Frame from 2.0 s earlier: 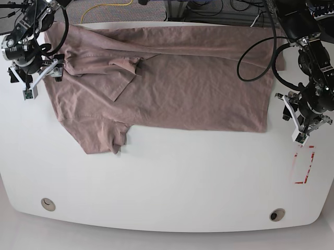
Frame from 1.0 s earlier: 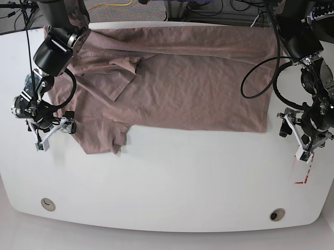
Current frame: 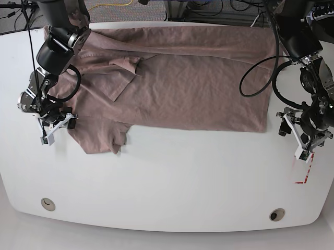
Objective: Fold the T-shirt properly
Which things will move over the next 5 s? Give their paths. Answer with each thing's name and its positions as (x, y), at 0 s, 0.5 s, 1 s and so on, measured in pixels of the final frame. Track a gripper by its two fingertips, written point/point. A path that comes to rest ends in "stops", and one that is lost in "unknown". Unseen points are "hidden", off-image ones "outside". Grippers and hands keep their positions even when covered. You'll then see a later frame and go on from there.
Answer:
dusty pink T-shirt: (161, 81) (161, 81) (161, 81) (161, 81) (161, 81) (161, 81) (161, 89) (162, 89) (161, 83) (161, 76) (160, 70)
robot's left gripper: (298, 142)/(280, 135) (289, 137)/(272, 131) (278, 130)/(260, 125) (270, 127)/(253, 124) (255, 127)/(247, 125) (251, 127)/(249, 126) (260, 136)/(258, 135) (265, 139)/(263, 138) (269, 135)/(267, 134) (270, 122)/(267, 120) (271, 105)/(269, 104)
robot's right gripper: (74, 127)/(64, 125) (70, 125)/(69, 125) (71, 125)/(69, 125) (71, 125)/(69, 125) (71, 125)/(69, 125) (70, 125)/(68, 125) (62, 131)/(60, 131) (52, 126)/(51, 126) (44, 115)/(43, 115) (47, 94)/(45, 94) (53, 78)/(51, 78)

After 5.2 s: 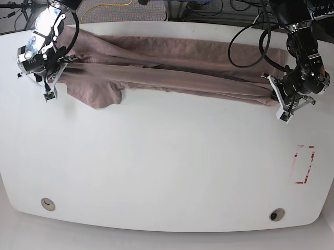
dusty pink T-shirt: (160, 68) (160, 66) (160, 66) (160, 66) (160, 66) (160, 68) (160, 75) (160, 82) stops
robot's left gripper: (275, 101)/(272, 100) (275, 90)/(273, 89) (284, 88)/(269, 80) (286, 113)/(271, 104) (276, 94)/(268, 90) (269, 86)/(266, 85) (269, 97)/(265, 96) (270, 98)/(267, 97) (285, 108)/(271, 103) (287, 113)/(272, 107) (287, 113)/(273, 106)
robot's right gripper: (53, 74)/(51, 75) (54, 70)/(53, 70) (65, 64)/(45, 69) (73, 77)/(53, 81) (77, 66)/(74, 66) (79, 69)/(75, 69) (80, 87)/(76, 87) (71, 94)/(67, 95) (77, 113)/(59, 115) (111, 118)/(89, 125) (112, 117)/(94, 121)

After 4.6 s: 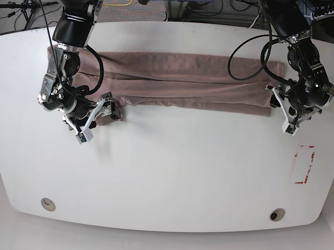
robot's right gripper: (117, 119)/(95, 125) (110, 117)/(93, 121) (117, 118)/(100, 123) (113, 119)/(99, 124) (107, 122)/(105, 123) (100, 127)/(98, 128) (98, 107)/(96, 108) (98, 86)/(97, 87) (102, 70)/(100, 71) (106, 62)/(98, 66) (113, 64)/(97, 73)

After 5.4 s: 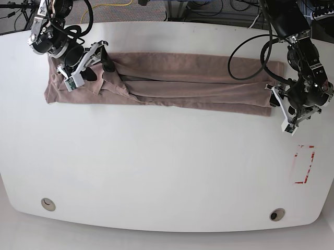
robot's left gripper: (286, 112)/(272, 106) (287, 112)/(272, 106) (287, 113)/(272, 106) (290, 114)/(275, 107) (301, 116)/(286, 114) (297, 98)/(284, 100) (291, 93)/(277, 95) (282, 94)/(269, 96) (265, 96)/(258, 95) (266, 94)/(263, 93) (253, 113)/(250, 111)
robot's right gripper: (112, 73)/(97, 80) (120, 71)/(105, 77) (148, 56)/(135, 66) (126, 73)/(113, 83) (103, 88)/(100, 89) (101, 85)/(99, 86) stops

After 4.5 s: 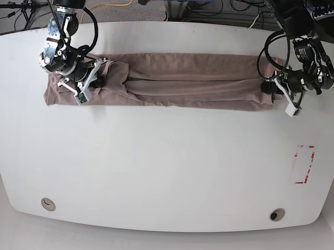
robot's left gripper: (266, 94)/(263, 93) (253, 113)/(250, 111) (215, 109)/(212, 106) (277, 113)/(261, 106) (290, 96)/(276, 96) (285, 94)/(272, 95) (278, 95)/(266, 95) (291, 93)/(278, 94) (291, 94)/(279, 95) (277, 94)/(265, 95) (266, 96)/(255, 95)

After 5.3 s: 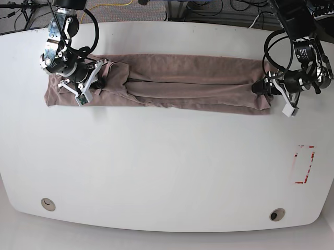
dusty pink T-shirt: (161, 82) (160, 84) (153, 87) (144, 87) (134, 86) (134, 86) (135, 87) (135, 87) stops
robot's left gripper: (262, 94)/(254, 93) (259, 101)/(257, 100) (244, 110)/(241, 108) (213, 109)/(211, 106) (186, 108)/(184, 105) (187, 106)/(185, 103) (179, 103)/(170, 91) (186, 114)/(177, 101) (210, 112)/(200, 101) (188, 100)/(180, 89) (153, 91)/(149, 77)
robot's right gripper: (102, 87)/(99, 88) (102, 87)/(99, 88) (101, 87)/(99, 88) (102, 87)/(100, 88) (104, 87)/(101, 88) (104, 87)/(101, 88) (104, 87)/(101, 88) (104, 87)/(102, 88) (107, 88)/(104, 89) (109, 88)/(106, 89) (111, 88)/(109, 89)

